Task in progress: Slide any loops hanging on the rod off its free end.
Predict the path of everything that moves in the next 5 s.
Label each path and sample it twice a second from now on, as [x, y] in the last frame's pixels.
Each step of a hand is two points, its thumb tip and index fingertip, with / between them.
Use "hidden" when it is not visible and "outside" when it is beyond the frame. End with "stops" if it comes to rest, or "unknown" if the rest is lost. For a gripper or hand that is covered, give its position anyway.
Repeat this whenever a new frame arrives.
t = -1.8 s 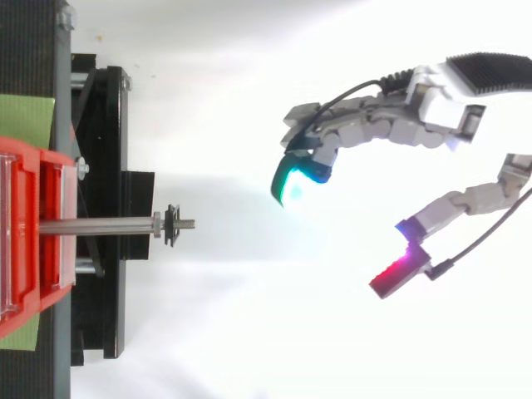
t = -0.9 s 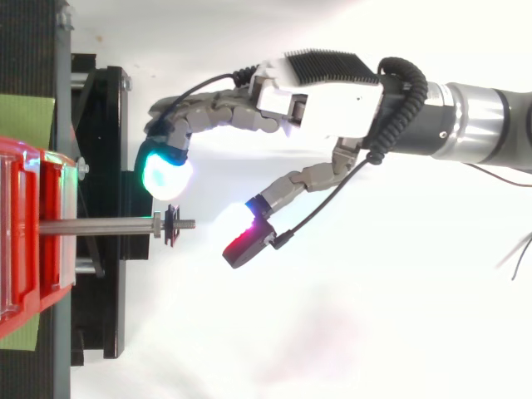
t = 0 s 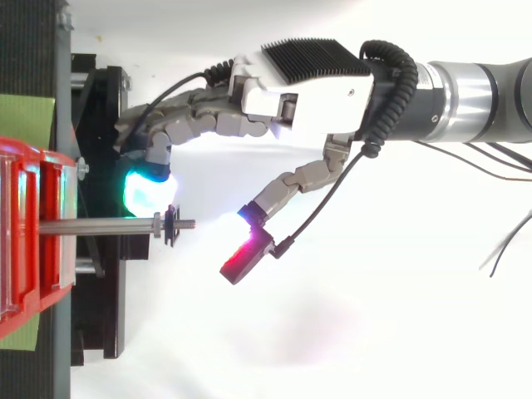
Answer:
black rectangular loop: [169, 226] [169, 226] [169, 226] [170, 227] [172, 228] [172, 231] [189, 239] [234, 250] [271, 231] [281, 202] [282, 182]
black rectangular loop: [172, 226] [172, 226] [173, 226] [176, 226] [179, 227] [180, 231] [198, 240] [241, 251] [281, 233] [292, 203] [294, 184]
black rectangular loop: [175, 224] [175, 224] [177, 224] [183, 224] [188, 224] [191, 227] [209, 236] [250, 239] [291, 222] [302, 200] [305, 186]
robot hand with glowing fingertips: [218, 267]/[145, 217] [214, 270]/[142, 218] [210, 271]/[146, 219] [207, 271]/[160, 219] [202, 265]/[173, 219] [201, 266]/[181, 229] [221, 275]/[201, 242] [261, 274]/[243, 237] [300, 256]/[286, 219] [310, 235]/[305, 206] [313, 224]/[315, 200]

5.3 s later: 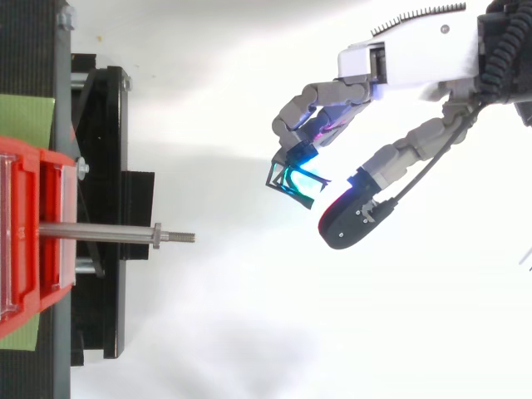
black rectangular loop: [280, 177] [282, 176] [281, 177] [278, 165] [217, 197] stops
black rectangular loop: [296, 183] [293, 179] [295, 178] [301, 169] [300, 167] [304, 166] [305, 166] [306, 166] [307, 167] [308, 170] [302, 177]
black rectangular loop: [306, 185] [300, 180] [303, 180] [313, 175] [312, 171] [311, 170] [313, 170] [317, 169] [317, 167] [317, 170] [319, 180]
robot hand with glowing fingertips: [315, 225]/[318, 202] [306, 212]/[309, 191] [308, 214]/[312, 192] [318, 221]/[319, 199] [314, 216]/[317, 195] [312, 209]/[314, 190] [316, 214]/[318, 193] [319, 216]/[321, 194] [312, 208]/[315, 188] [311, 207]/[315, 187] [324, 219]/[326, 194]

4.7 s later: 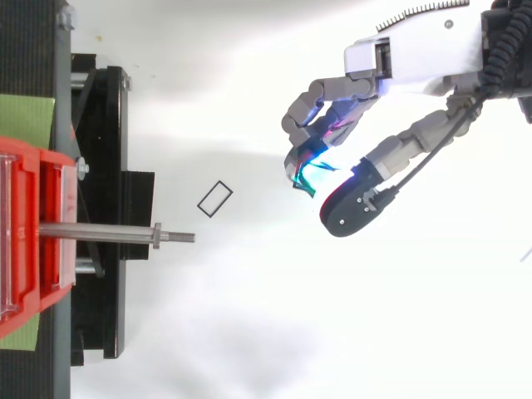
black rectangular loop: [307, 175] [299, 178] [306, 179] [310, 180] [314, 177] [324, 164] [328, 160] [328, 159] [327, 157] [332, 150] [352, 150]
black rectangular loop: [317, 177] [321, 182] [322, 181] [321, 180] [325, 177] [336, 165] [341, 160] [339, 160] [337, 159] [341, 155] [361, 154]
robot hand with glowing fingertips: [317, 214]/[319, 191] [329, 222]/[330, 196] [331, 221]/[332, 195] [329, 219]/[332, 193] [333, 215]/[336, 190] [344, 203]/[347, 179] [348, 198]/[352, 175] [344, 194]/[347, 172] [338, 187]/[342, 169] [336, 176]/[340, 164] [359, 181]/[362, 164]

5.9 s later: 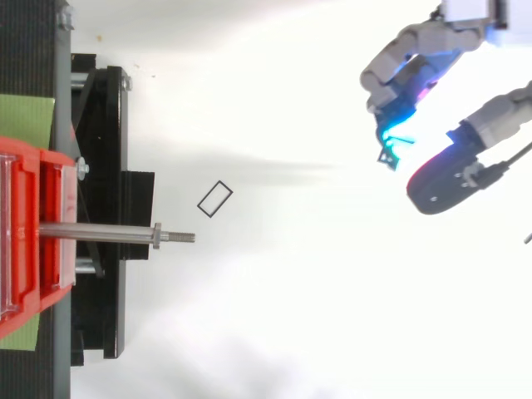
black rectangular loop: [390, 151] [402, 152] [318, 173] [258, 177] [247, 166] stops
black rectangular loop: [397, 151] [422, 158] [413, 160] [404, 162] [393, 160] [386, 150] [384, 149] [373, 147] [366, 146] stops
robot hand with glowing fingertips: [402, 189]/[402, 165] [426, 195]/[426, 154] [417, 196]/[418, 157] [408, 197]/[409, 161] [398, 194]/[398, 165] [392, 180]/[392, 165] [390, 179]/[390, 164] [381, 178]/[378, 161] [375, 178]/[371, 159] stops

